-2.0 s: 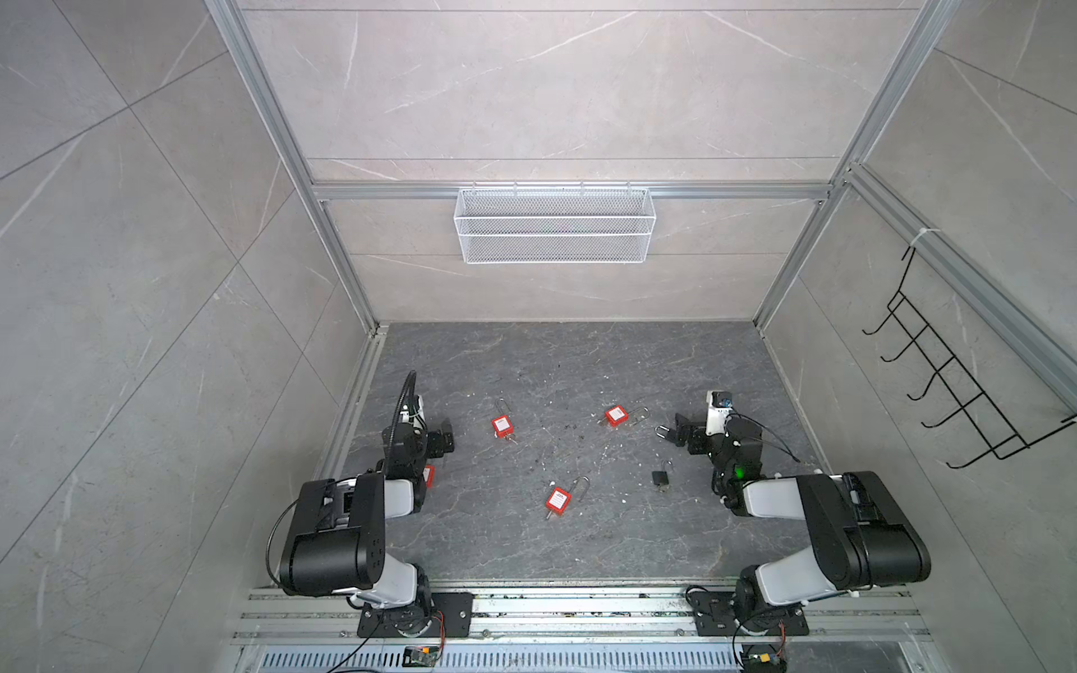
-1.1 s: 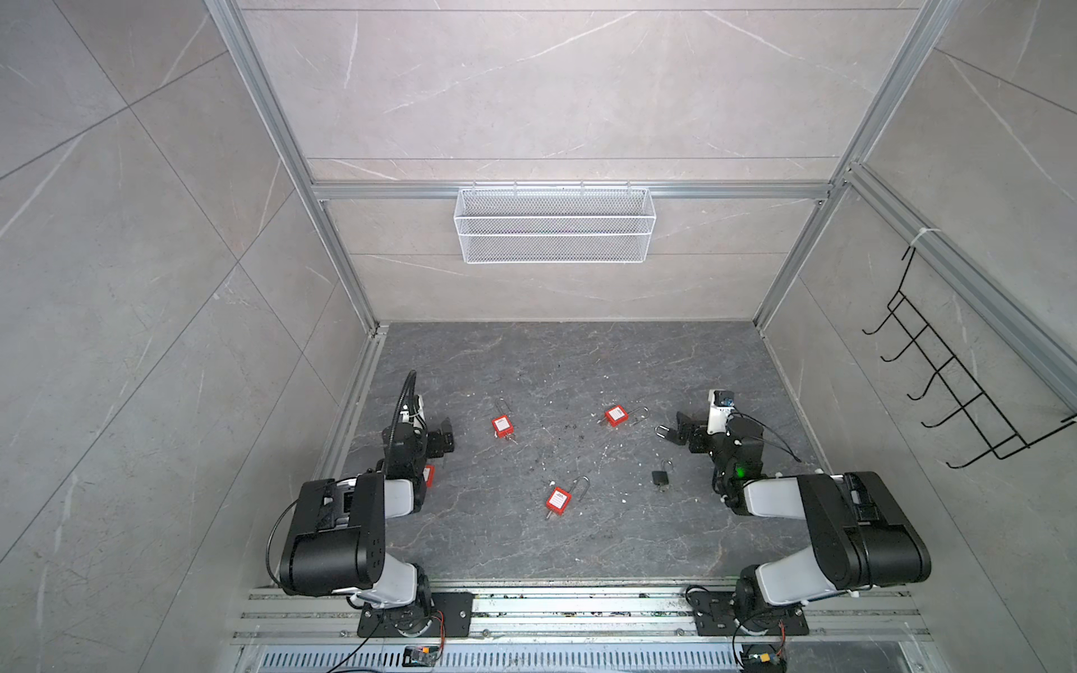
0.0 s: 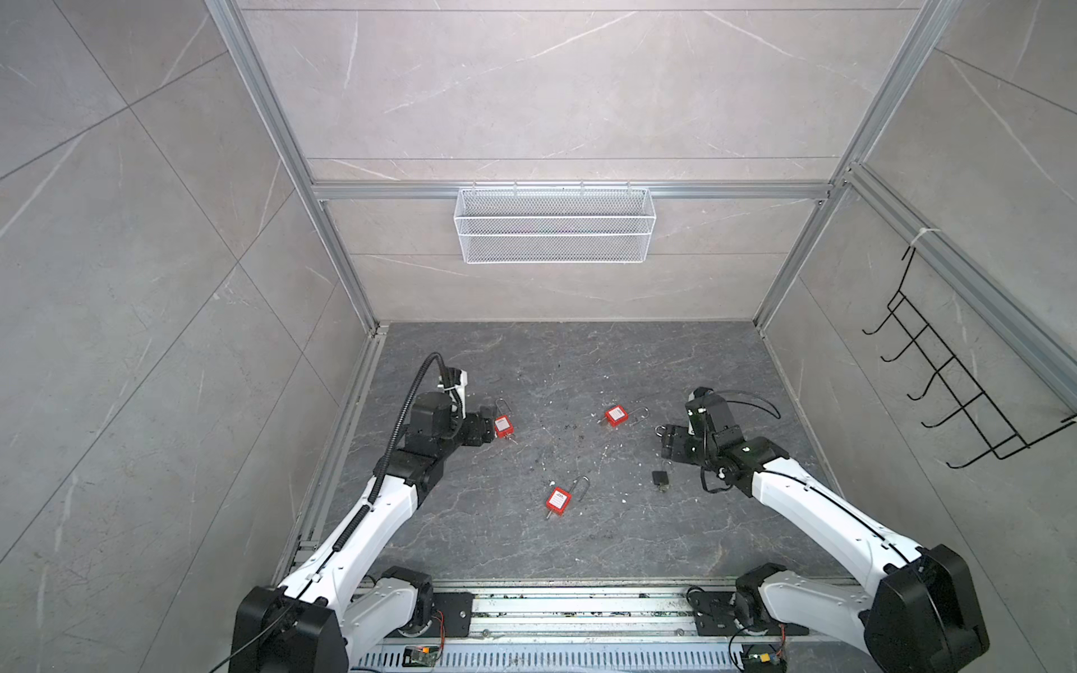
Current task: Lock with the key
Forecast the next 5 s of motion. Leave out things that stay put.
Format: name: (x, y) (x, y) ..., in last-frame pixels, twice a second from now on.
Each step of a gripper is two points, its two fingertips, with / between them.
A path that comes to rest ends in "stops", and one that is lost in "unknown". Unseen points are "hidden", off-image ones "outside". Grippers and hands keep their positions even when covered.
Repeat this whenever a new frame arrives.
small black padlock: (660, 478) (660, 478) hidden hidden hidden hidden hidden hidden hidden (611, 455) (612, 466)
robot's left gripper: (458, 410)/(492, 409) (483, 413)/(515, 415) (487, 418)/(519, 420) (489, 416)/(521, 418) (490, 417)/(522, 420) (489, 417)/(521, 420) (489, 417)/(520, 420) (491, 411)/(523, 415) (531, 402)/(551, 425) (573, 430)/(575, 456) (592, 446)/(590, 470)
robot's right gripper: (664, 437)/(696, 443) (658, 475)/(685, 479) (652, 479)/(676, 482) (653, 477)/(673, 479) (651, 476)/(669, 476) (651, 476)/(666, 476) (651, 477)/(666, 478) (640, 467)/(653, 465) (616, 460)/(621, 449) (615, 474)/(615, 459) (617, 486)/(615, 472)

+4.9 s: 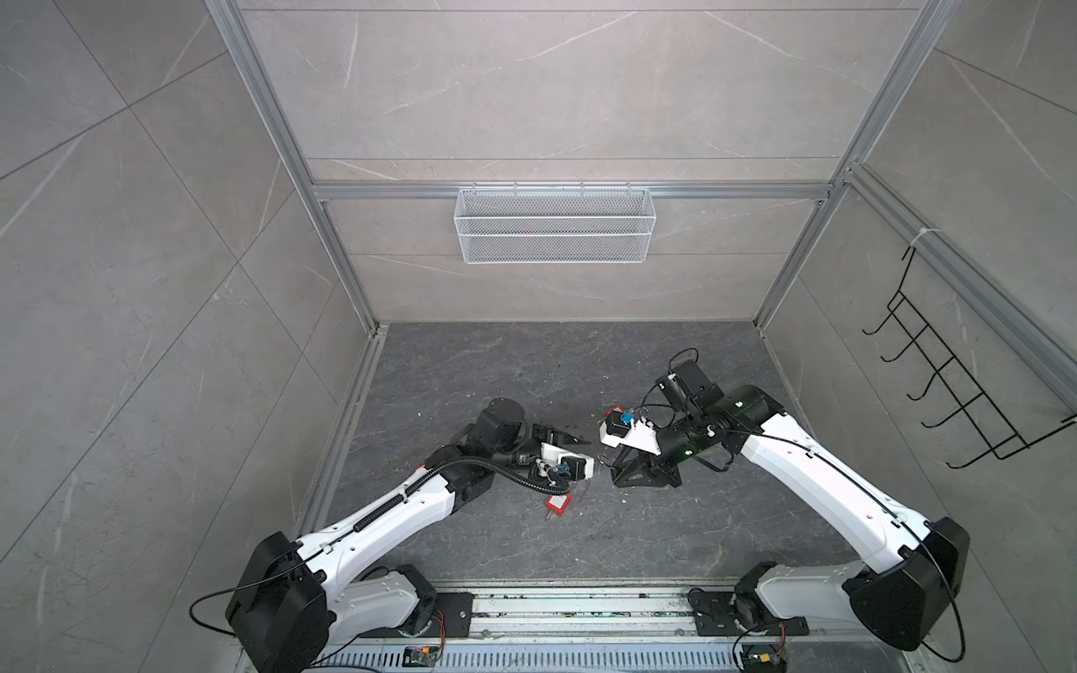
robot's left gripper: (589, 443)/(587, 467) (600, 451)/(597, 470) (600, 470)/(600, 470) stops
robot's right gripper: (617, 484)/(615, 469) (616, 490)/(614, 476) (616, 491)/(613, 477) (622, 489)/(619, 465) (633, 477)/(634, 453) (624, 476)/(624, 460) (623, 476)/(623, 469) stops

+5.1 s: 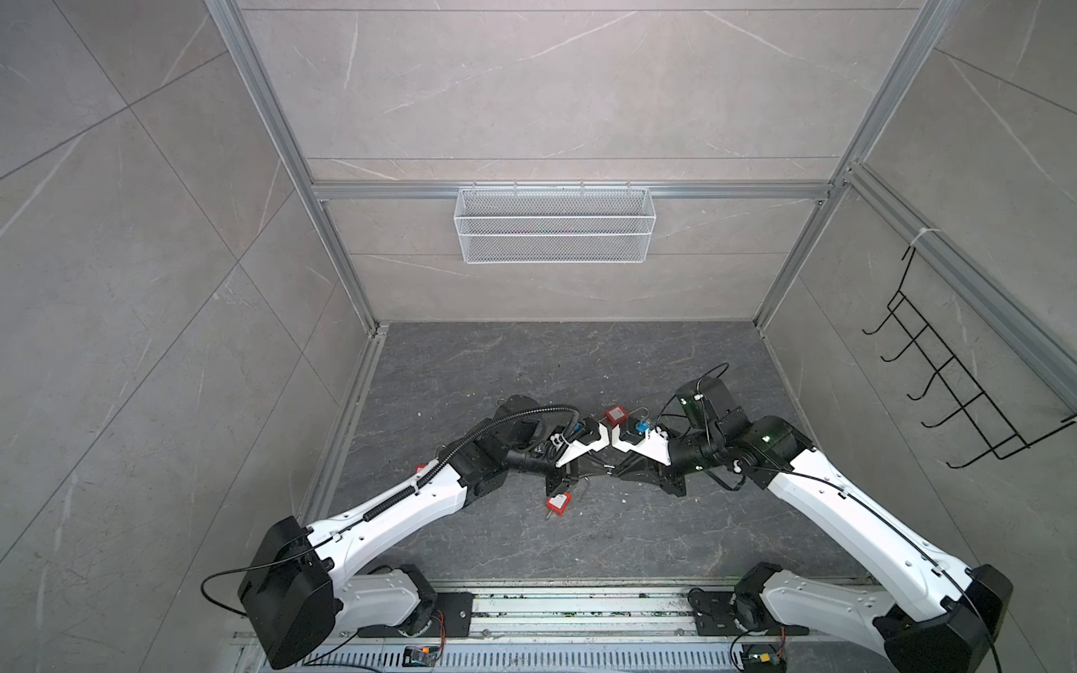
small black padlock: (616, 469) (616, 468) (618, 473) (618, 475) (618, 476) (618, 476) (616, 473) (608, 460) (611, 468) (612, 487) (615, 495)
robot's left gripper: (607, 470)/(608, 471) (608, 470)/(608, 471) (604, 472)/(604, 474) (604, 473)/(604, 474) (605, 475)/(605, 476) (605, 475)/(605, 476) (605, 475)/(605, 476) (596, 457)/(596, 458) (603, 464)/(603, 464) (607, 481)/(607, 482) (611, 492)/(611, 493)
robot's right gripper: (619, 476)/(619, 469) (618, 476)/(618, 469) (628, 478)/(629, 459) (641, 486)/(641, 473) (638, 480)/(638, 473) (634, 481)/(634, 476) (634, 481)/(634, 481) (654, 477)/(654, 477) (680, 463)/(680, 463) (691, 468)/(692, 467) (697, 472)/(697, 472)

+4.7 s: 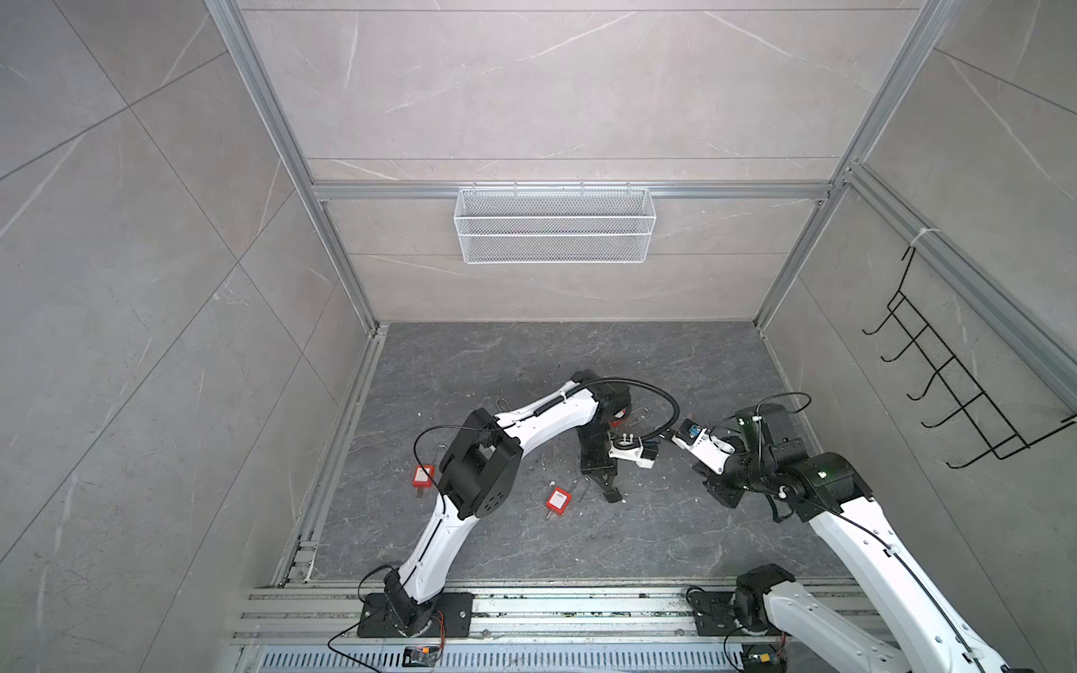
robot's left gripper: (608, 488)/(608, 489) (613, 491)/(613, 491) (620, 480)/(621, 487) (599, 437)/(603, 446) (558, 411)/(566, 418) (537, 414)/(545, 420) (534, 420)/(542, 425) (527, 424)/(539, 431) (524, 431)/(536, 438) stops
robot's right gripper: (696, 469)/(696, 468) (697, 475)/(697, 475) (693, 466)/(694, 466) (687, 451)/(687, 451) (652, 463)/(653, 463) (640, 488)/(641, 488) (637, 493)/(641, 493) (639, 483)/(650, 482) (638, 481)/(647, 480) (637, 486)/(643, 486) (632, 493)/(636, 493)

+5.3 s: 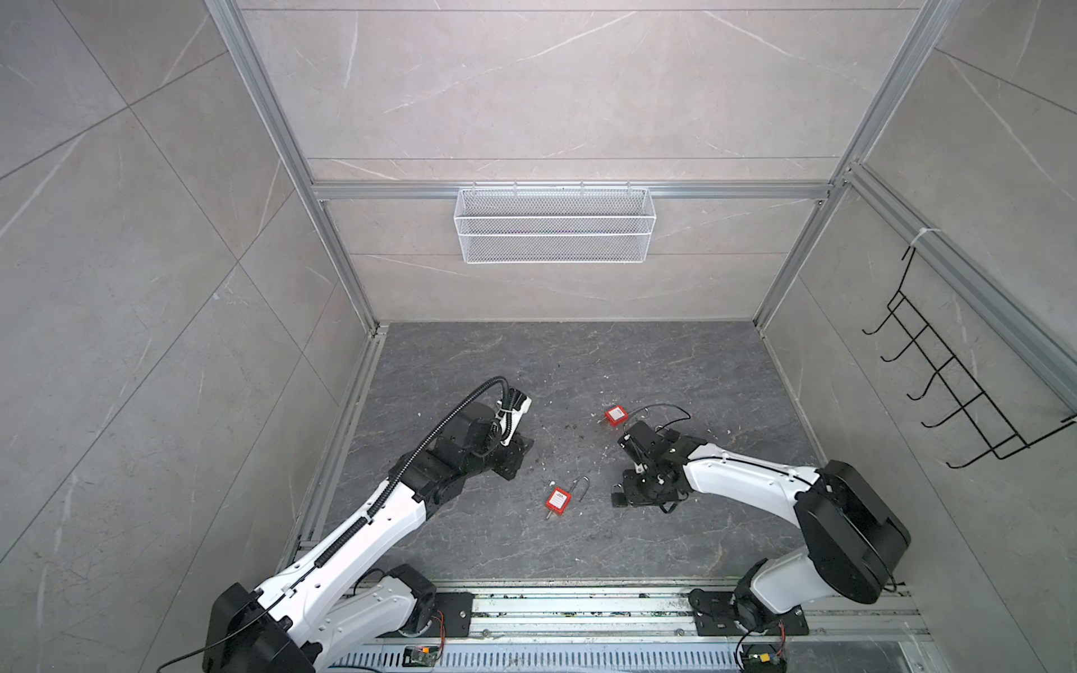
robot's left gripper: (519, 436)/(531, 443) (501, 430)/(514, 434) (480, 430)/(496, 431) (475, 431)/(492, 431) (473, 434)/(489, 435) stops
robot's right gripper: (632, 497)/(641, 496) (613, 469)/(630, 470) (566, 493)/(593, 495) (549, 493)/(578, 495) (542, 498)/(572, 498) (540, 500)/(568, 499) (537, 493)/(564, 486) (545, 505)/(572, 498) (554, 505)/(577, 497) stops

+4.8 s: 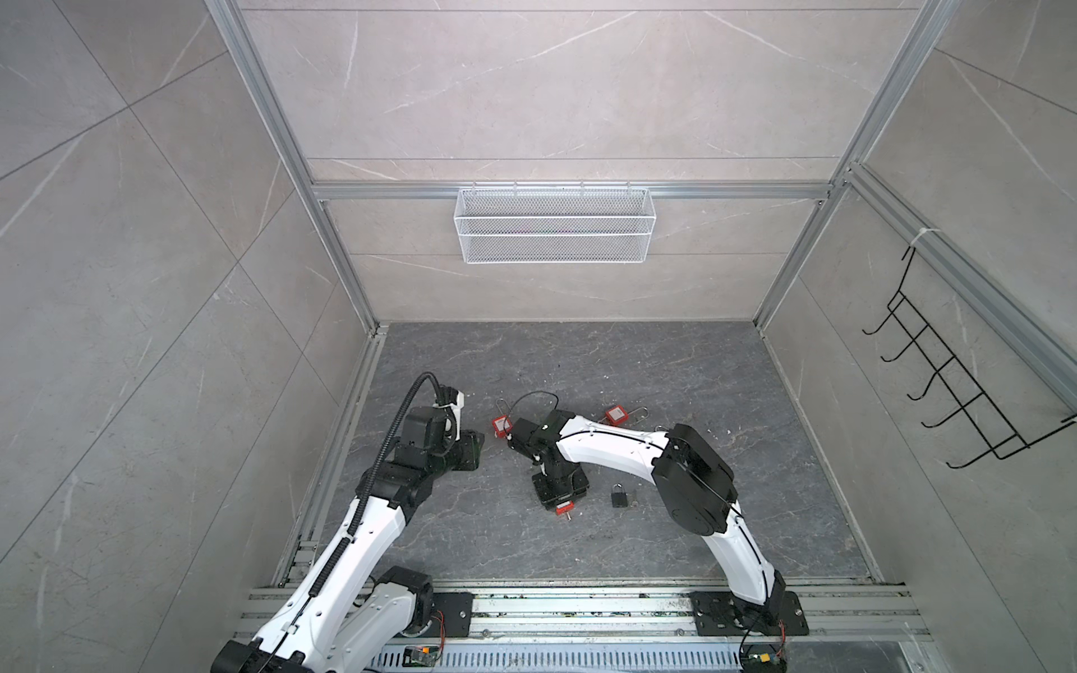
red padlock with white label: (562, 500) (568, 493) (584, 487) (584, 489) (584, 492) (589, 485) (594, 480) (595, 487) (595, 490) (596, 487) (598, 481)
robot's left gripper: (465, 438)/(482, 438) (477, 437)/(493, 440) (513, 452)/(522, 467) (542, 469)/(545, 489) (554, 475)/(555, 485) (557, 474)/(558, 475) (562, 471)/(562, 473) (564, 478)/(564, 479) (574, 489)/(574, 490) (577, 486)/(577, 487) (580, 474)/(580, 475)
robot's right gripper: (554, 508)/(572, 501) (558, 497)/(572, 487) (590, 503)/(594, 484) (593, 508)/(594, 487) (590, 509)/(591, 488) (591, 505)/(592, 473) (603, 493)/(604, 471) (601, 497)/(600, 486) (600, 506)/(599, 495) (601, 501)/(601, 491) (604, 491)/(604, 480)

